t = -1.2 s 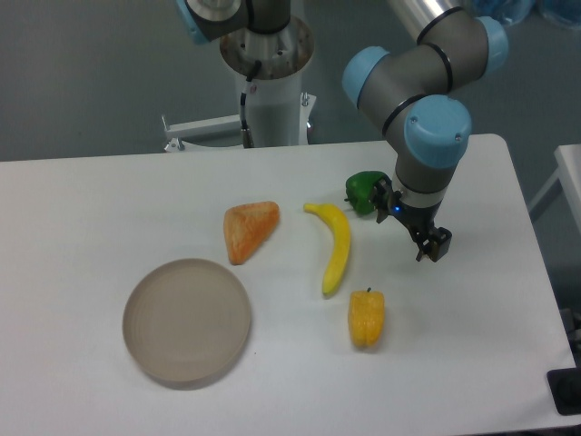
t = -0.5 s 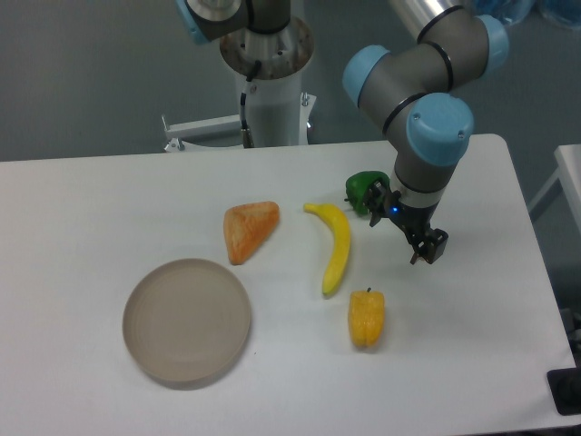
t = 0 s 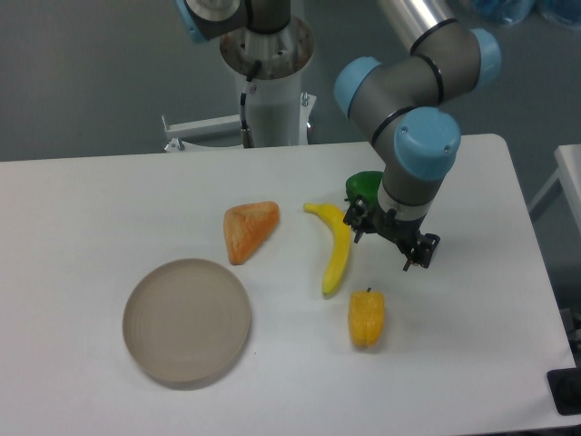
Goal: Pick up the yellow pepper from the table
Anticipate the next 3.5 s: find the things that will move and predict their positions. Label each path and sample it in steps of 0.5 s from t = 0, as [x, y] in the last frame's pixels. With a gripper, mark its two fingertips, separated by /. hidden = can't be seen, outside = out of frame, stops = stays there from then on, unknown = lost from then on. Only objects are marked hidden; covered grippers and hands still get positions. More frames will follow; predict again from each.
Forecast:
yellow pepper: [366, 319] [366, 319] [366, 319] [364, 319] [367, 312] [380, 286] [396, 251] [398, 244]
gripper: [408, 263]/[364, 236] [395, 277]/[347, 262] [396, 298]/[346, 290] [387, 306]/[339, 297] [368, 306]/[354, 303] [390, 276]/[376, 272] [410, 248]/[399, 239] [414, 243]/[405, 232]

